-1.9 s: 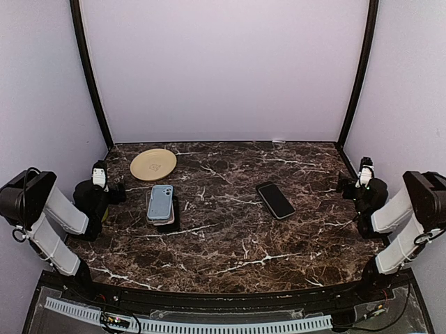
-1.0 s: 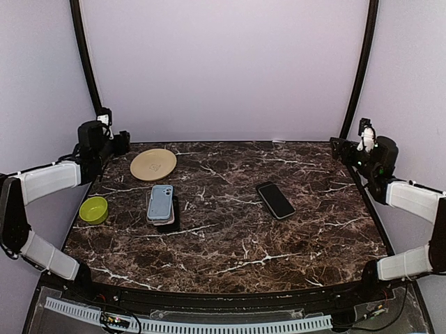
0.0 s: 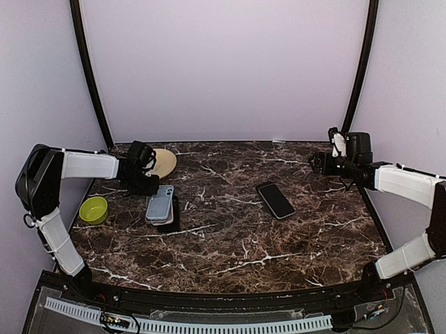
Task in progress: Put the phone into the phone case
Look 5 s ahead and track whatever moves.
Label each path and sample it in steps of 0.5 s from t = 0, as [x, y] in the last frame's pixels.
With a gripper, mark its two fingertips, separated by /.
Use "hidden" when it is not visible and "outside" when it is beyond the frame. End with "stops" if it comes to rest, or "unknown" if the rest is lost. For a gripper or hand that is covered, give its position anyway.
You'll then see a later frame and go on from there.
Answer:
light blue phone case: [160, 202] [173, 190] [188, 178] [205, 179] [222, 208] [232, 235] [234, 241] stops
robot's left gripper: [154, 192]/[155, 192] [159, 182]/[159, 182] [183, 157]/[183, 157] [185, 156]/[189, 157] [163, 169]/[189, 176] [165, 167]/[188, 176] [163, 165]/[186, 174] [167, 170]/[189, 180] [169, 171]/[191, 182] [171, 172]/[192, 183] [191, 185]/[207, 198]
robot's right gripper: [308, 160]/[328, 161] [292, 155]/[312, 153] [203, 178]/[219, 167] [206, 173]/[207, 172] [235, 208]/[237, 207] [238, 232]/[244, 231] [249, 183]/[274, 176] [262, 197]/[284, 188] [263, 201]/[283, 193] [266, 201]/[282, 194] [268, 198]/[284, 191]

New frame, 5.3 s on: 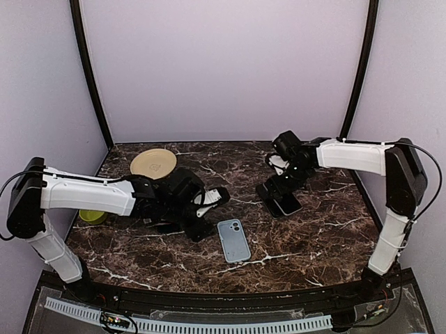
light blue phone case: [234, 241] [241, 241] [247, 241] stops
black-screened phone with silver edge: [284, 196] [288, 188] [290, 181] [259, 205] [252, 223] [247, 238] [248, 238] [247, 235] [247, 214] [254, 181] [260, 181]
robot's left gripper: [203, 212]/[214, 231] [218, 241]/[222, 253] [232, 232]/[237, 244] [183, 182]/[199, 188] [176, 175]/[193, 180] [175, 176]/[192, 181] [174, 175]/[191, 180] [174, 175]/[191, 180] [175, 175]/[192, 180] [184, 174]/[199, 180] [191, 167]/[202, 175]
robot's right gripper: [270, 195]/[287, 188] [273, 187]/[289, 180] [276, 178]/[295, 172] [243, 202]/[263, 195] [235, 223]/[256, 216] [234, 231]/[254, 223] [235, 232]/[255, 223] [234, 236]/[254, 226] [232, 212]/[251, 198] [252, 188]/[247, 162] [259, 191]/[250, 164]

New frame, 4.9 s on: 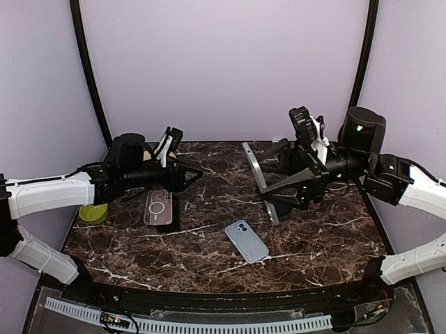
black-screened phone with silver edge: [261, 183] [258, 177] [256, 175] [250, 173] [242, 171] [232, 144] [235, 143] [241, 154] [249, 173] [253, 180] [250, 169]
robot's left gripper: [190, 167]/[202, 174] [200, 160]/[209, 170] [228, 170]/[234, 180] [235, 180]/[236, 181] [229, 181]/[230, 182] [210, 154]/[210, 155] [213, 157]/[213, 159] [216, 162]/[217, 172] [217, 183]/[218, 208] [234, 203]/[235, 205] [236, 189]/[238, 191]
robot's right gripper: [262, 194]/[250, 166] [253, 179]/[266, 155] [244, 187]/[255, 157] [242, 192]/[250, 162] [243, 191]/[259, 152] [255, 169]/[266, 148] [250, 160]/[251, 149] [254, 161]/[254, 158] [262, 176]/[262, 172] [264, 185]/[263, 181] [242, 178]/[258, 154]

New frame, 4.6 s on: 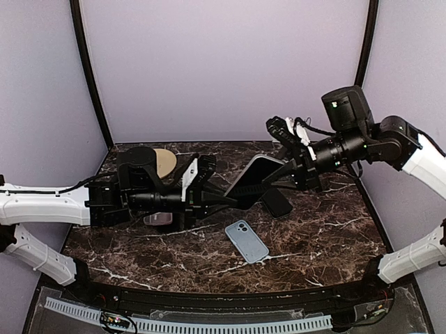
black-screened phone with silver edge: [254, 182] [248, 164] [241, 152] [237, 153] [235, 162] [242, 170] [250, 185] [252, 206] [249, 225] [246, 236] [247, 239]
robot's left gripper: [235, 200]/[236, 203] [236, 182]/[238, 184] [229, 172]/[231, 174] [228, 174]/[230, 176] [225, 176]/[233, 183] [213, 184]/[231, 200] [194, 185]/[215, 204] [171, 163]/[196, 177] [166, 167]/[191, 179] stops
robot's right gripper: [263, 183]/[262, 173] [229, 172]/[249, 152] [220, 152]/[247, 147] [221, 147]/[244, 143] [216, 155]/[237, 148] [224, 165]/[245, 158] [234, 181]/[256, 172] [239, 200]/[260, 192] [233, 228]/[254, 219] [232, 236]/[252, 225] [233, 236]/[252, 225]

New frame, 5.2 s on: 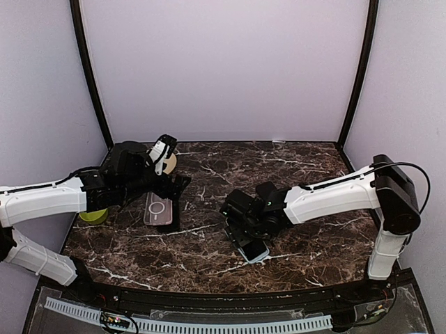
robot's left gripper: [165, 166]/[190, 180] [165, 166]/[190, 180] [165, 166]/[190, 180] [165, 166]/[189, 180] [165, 164]/[189, 178] [179, 174]/[194, 187] [224, 200]/[231, 207] [226, 215]/[231, 221] [228, 220]/[233, 226] [226, 220]/[231, 228] [212, 206]/[220, 217]
robot's right gripper: [232, 236]/[251, 226] [232, 238]/[252, 227] [233, 240]/[252, 230] [232, 240]/[253, 229] [232, 240]/[254, 227] [244, 239]/[256, 232] [273, 262]/[276, 261] [263, 262]/[264, 262] [262, 261]/[263, 261] [269, 261]/[276, 257] [267, 244]/[272, 241]

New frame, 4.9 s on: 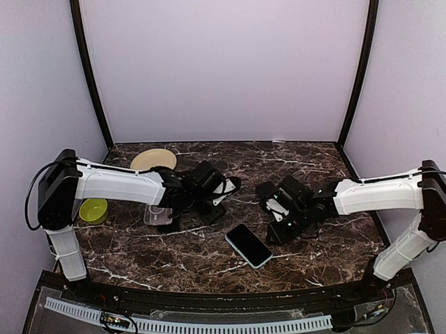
light blue phone case: [249, 246] [249, 246] [249, 246] [249, 246] [249, 246] [248, 247] [248, 247] [249, 246] [242, 224] [243, 218] [238, 220]
black-screened phone with silver edge: [249, 245] [249, 245] [249, 245] [249, 245] [249, 245] [248, 245] [248, 246] [249, 245] [242, 223] [244, 217] [239, 220]
robot's left gripper: [214, 205]/[222, 216] [206, 212]/[215, 223] [204, 206]/[213, 217] [189, 201]/[201, 211] [184, 202]/[198, 212] [181, 203]/[195, 212] [182, 206]/[195, 215] [190, 209]/[204, 217] [212, 209]/[227, 212] [234, 201]/[238, 202] [234, 209]/[236, 211]
robot's right gripper: [267, 242]/[274, 238] [266, 250]/[267, 249] [259, 246]/[274, 238] [242, 254]/[266, 238] [238, 260]/[262, 244] [238, 258]/[263, 242] [240, 257]/[260, 244] [241, 256]/[260, 244] [235, 235]/[254, 223] [237, 228]/[255, 214] [242, 233]/[259, 208]

